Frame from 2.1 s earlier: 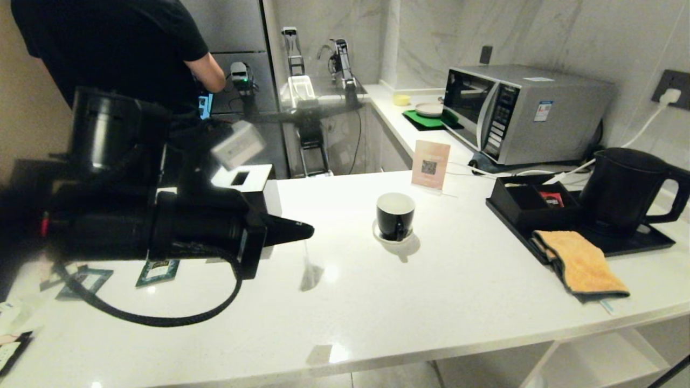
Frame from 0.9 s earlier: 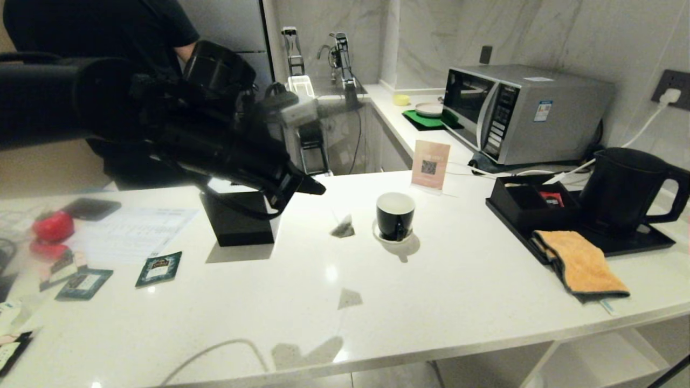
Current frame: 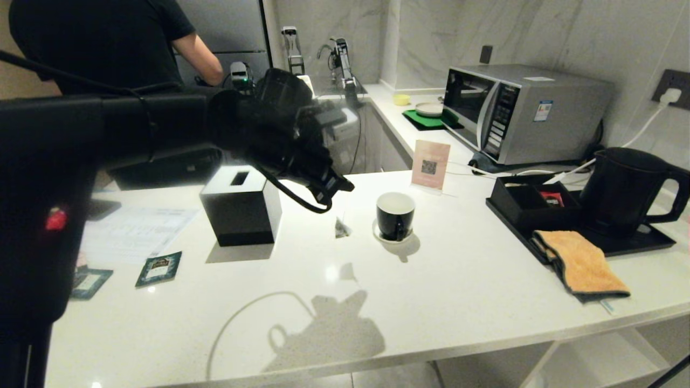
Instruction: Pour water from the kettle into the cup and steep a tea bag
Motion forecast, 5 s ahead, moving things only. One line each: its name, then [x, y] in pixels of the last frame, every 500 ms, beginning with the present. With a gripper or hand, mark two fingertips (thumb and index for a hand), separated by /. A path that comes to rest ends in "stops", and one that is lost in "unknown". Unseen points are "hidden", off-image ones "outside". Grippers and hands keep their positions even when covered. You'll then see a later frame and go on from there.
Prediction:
pyramid tea bag: [342, 228] [369, 216] [365, 207] [382, 194] [397, 193] [396, 212] [398, 213] [395, 205] [393, 204] [397, 208] [399, 211]
robot's left gripper: [352, 189]/[353, 190] [368, 168]/[369, 169] [379, 158]/[380, 159] [389, 154]/[390, 155] [394, 160]/[395, 161] [399, 171]/[400, 172] [399, 170]/[400, 171] [398, 156]/[399, 157] [399, 157]/[400, 158] [404, 162]/[405, 162] [405, 171]/[406, 172]

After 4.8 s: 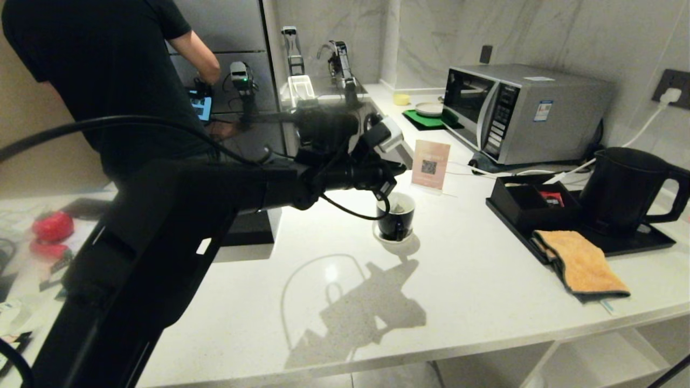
person's right hand: [208, 74]/[212, 80] [208, 75]/[212, 80] [207, 74]/[212, 77] [205, 66]/[211, 65] [200, 71]/[206, 69] [177, 98]/[183, 100] [168, 108]/[178, 110] [166, 109]/[177, 112] [165, 108]/[177, 112] outside outside
robot's left gripper: [405, 168]/[405, 169] [405, 174]/[406, 174] [405, 166]/[406, 167] [405, 152]/[405, 153] [405, 154]/[406, 155] [408, 163]/[408, 164] [409, 175]/[410, 175] [411, 181]/[411, 182] [410, 178]/[411, 179] [409, 161]/[410, 162] [405, 152]/[406, 153]

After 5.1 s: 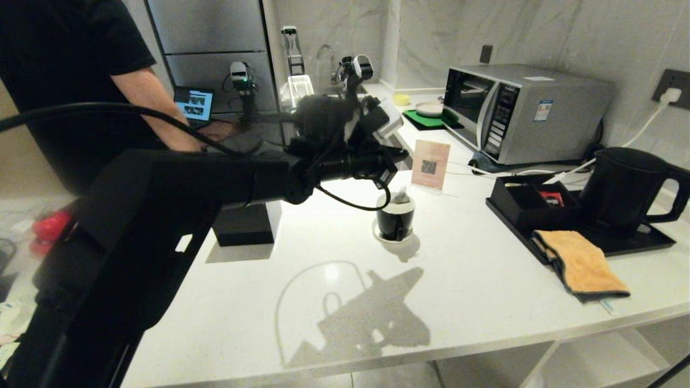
pyramid tea bag: [401, 197] [399, 206] [400, 211] [399, 214] [398, 211] [398, 200] [387, 173] [357, 138] [314, 114] [266, 97] [231, 96]
robot's left gripper: [405, 153]/[406, 154] [407, 164]/[408, 165] [408, 173]/[408, 174] [407, 180]/[408, 181] [408, 177]/[409, 178] [405, 154]/[406, 155] [393, 121]/[394, 122] [362, 79]/[362, 80] [317, 39]/[318, 40] [267, 18]/[268, 18] [214, 19]/[216, 19]

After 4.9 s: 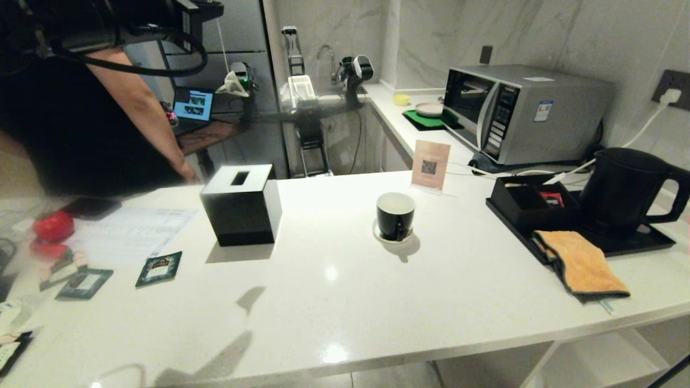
pyramid tea bag: [232, 85] [227, 124] [222, 159] [213, 178] [213, 177] [221, 177] [228, 173] [237, 171] [238, 175] stops
person's right hand: [195, 172]/[197, 183] [194, 173]/[196, 183] [193, 173]/[194, 183] [192, 172]/[191, 183] [192, 169]/[189, 180] [188, 146]/[188, 156] [179, 103]/[184, 110] [181, 100]/[187, 106] [199, 94]/[206, 97] [213, 89]/[223, 92] [218, 87]/[228, 90]
robot's left gripper: [225, 15]/[226, 15] [205, 54]/[207, 55] [207, 116]/[208, 117] [203, 138]/[204, 139] [204, 130]/[205, 131] [212, 132]/[213, 132] [220, 128]/[221, 128] [227, 127]/[227, 127] [230, 137]/[231, 138] [230, 138]/[231, 139] [234, 143]/[235, 143]

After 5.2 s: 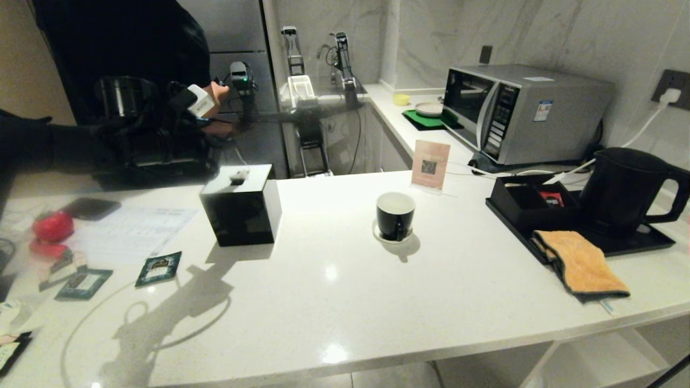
person's right hand: [219, 86]/[230, 88] [220, 85]/[231, 86] [221, 83]/[232, 84] [218, 81]/[228, 82] [215, 79]/[224, 81] [219, 76]/[226, 85] [222, 82]/[229, 89] [224, 89]/[230, 91] [228, 102]/[232, 107] [230, 111]/[235, 117] [231, 109]/[237, 116]
robot's left gripper: [235, 144]/[236, 145] [237, 144]/[238, 145] [229, 139]/[244, 149] [221, 134]/[247, 151] [218, 138]/[248, 157] [214, 137]/[245, 158] [214, 134]/[246, 156] [214, 125]/[246, 147] [210, 124]/[243, 147] [200, 123]/[236, 142] [196, 123]/[233, 140]

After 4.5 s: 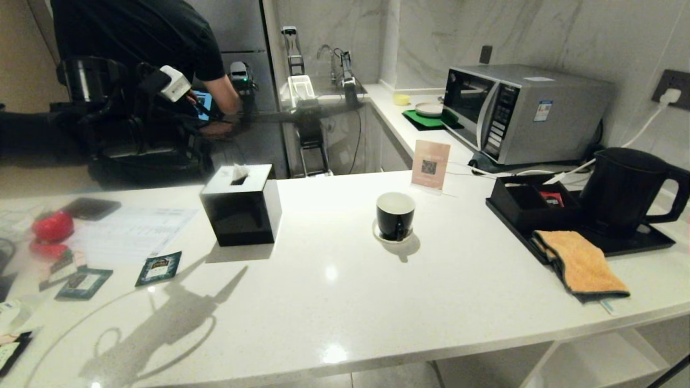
person's right hand: [230, 111]/[235, 117] [231, 109]/[237, 116] [233, 108]/[238, 114] [231, 105]/[235, 110] [224, 92]/[230, 92] [217, 93]/[227, 99] [210, 96]/[219, 102] [205, 96]/[211, 101] [216, 85]/[225, 95] [223, 71]/[228, 79] [221, 70]/[229, 79]
robot's left gripper: [200, 124]/[236, 143] [196, 122]/[233, 140] [201, 126]/[223, 136] [213, 135]/[214, 135] [229, 143]/[230, 143] [233, 150]/[234, 150] [233, 165]/[234, 165] [234, 170]/[235, 170] [236, 177]/[237, 177] [235, 183]/[236, 183] [234, 183]/[235, 184]

